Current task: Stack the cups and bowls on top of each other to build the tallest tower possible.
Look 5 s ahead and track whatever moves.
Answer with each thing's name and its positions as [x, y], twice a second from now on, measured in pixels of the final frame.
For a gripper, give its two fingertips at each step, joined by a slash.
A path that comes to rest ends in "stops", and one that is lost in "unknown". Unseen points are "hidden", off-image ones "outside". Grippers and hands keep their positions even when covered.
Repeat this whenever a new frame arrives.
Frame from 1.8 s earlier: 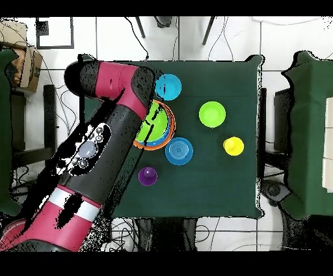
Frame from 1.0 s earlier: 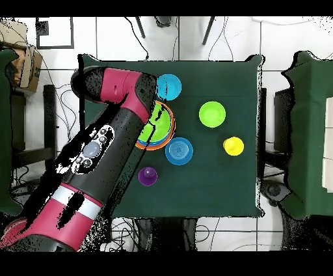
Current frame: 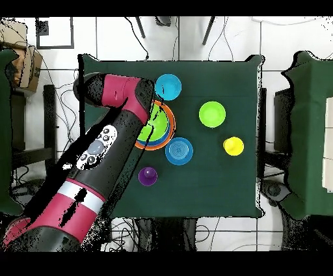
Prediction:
gripper: [152, 101]/[152, 101] [153, 103]/[153, 103] [152, 102]/[153, 106] [151, 99]/[153, 109] [151, 98]/[153, 108] [160, 92]/[162, 104] [177, 80]/[178, 94] [185, 79]/[186, 94] [188, 83]/[190, 97] [187, 87]/[189, 99] [183, 85]/[185, 97]

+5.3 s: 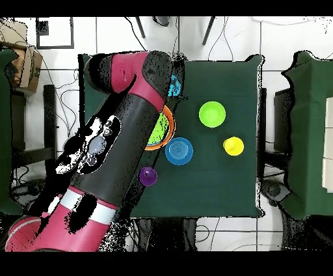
gripper: [182, 82]/[184, 94] [179, 75]/[182, 87] [181, 66]/[185, 78] [185, 68]/[188, 79] [189, 73]/[193, 83] [190, 70]/[194, 80] [186, 67]/[190, 76] [183, 69]/[186, 78] [182, 76]/[185, 85] [180, 79]/[183, 89] [181, 81]/[183, 90]

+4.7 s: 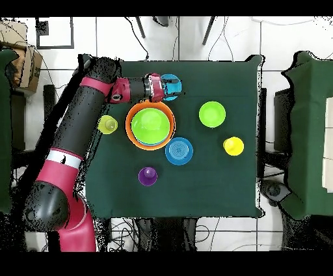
gripper: [181, 80]/[183, 89] [181, 80]/[183, 90] [181, 78]/[183, 87] [183, 80]/[185, 91] [173, 82]/[174, 93] [161, 73]/[162, 85] [157, 66]/[158, 77] [156, 70]/[158, 81] [151, 76]/[154, 87] [144, 62]/[150, 75] [147, 53]/[153, 67]

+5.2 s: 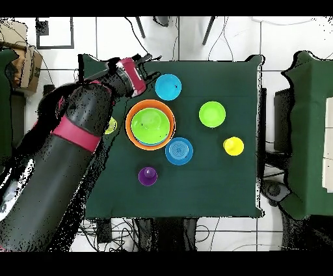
gripper: [151, 55]/[157, 68] [178, 67]/[183, 79] [180, 73]/[185, 84] [181, 73]/[187, 85] [182, 74]/[188, 85] [186, 76]/[190, 88] [182, 74]/[187, 86] [179, 78]/[183, 89] [174, 87]/[177, 97] [169, 92]/[172, 101] [167, 92]/[170, 102]

